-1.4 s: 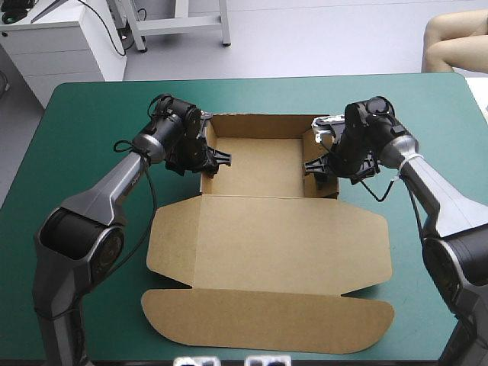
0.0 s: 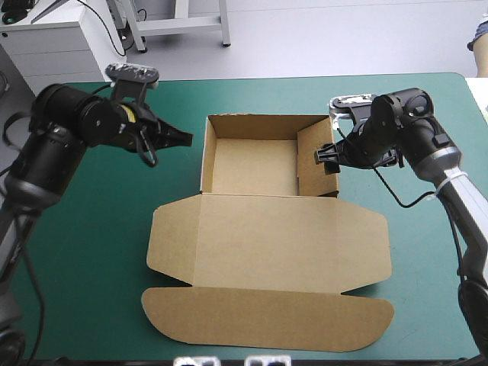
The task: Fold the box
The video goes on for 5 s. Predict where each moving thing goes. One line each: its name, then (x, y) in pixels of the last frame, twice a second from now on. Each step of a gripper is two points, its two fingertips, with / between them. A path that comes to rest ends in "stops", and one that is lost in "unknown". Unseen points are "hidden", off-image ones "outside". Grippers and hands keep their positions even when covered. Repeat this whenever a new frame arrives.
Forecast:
brown cardboard box: (268, 235) (313, 210) (359, 186) (405, 162) (422, 187) (423, 192) stops
left gripper: (177, 133)/(191, 140) (158, 169)/(172, 189) (139, 205)/(153, 237) (120, 241)/(133, 285) (120, 236)/(134, 281) (120, 233)/(134, 279) (125, 239)/(139, 283) (132, 246)/(145, 288) (135, 247)/(148, 289) (123, 253)/(135, 305) (117, 265)/(128, 321)
right gripper: (328, 172)/(337, 171) (374, 154)/(383, 153) (419, 136)/(429, 135) (466, 118)/(475, 117) (486, 156)/(486, 157) (478, 157)/(486, 161) (437, 178)/(453, 170) (390, 205)/(410, 182) (376, 259)/(396, 217) (388, 299)/(409, 251) (385, 310)/(406, 265)

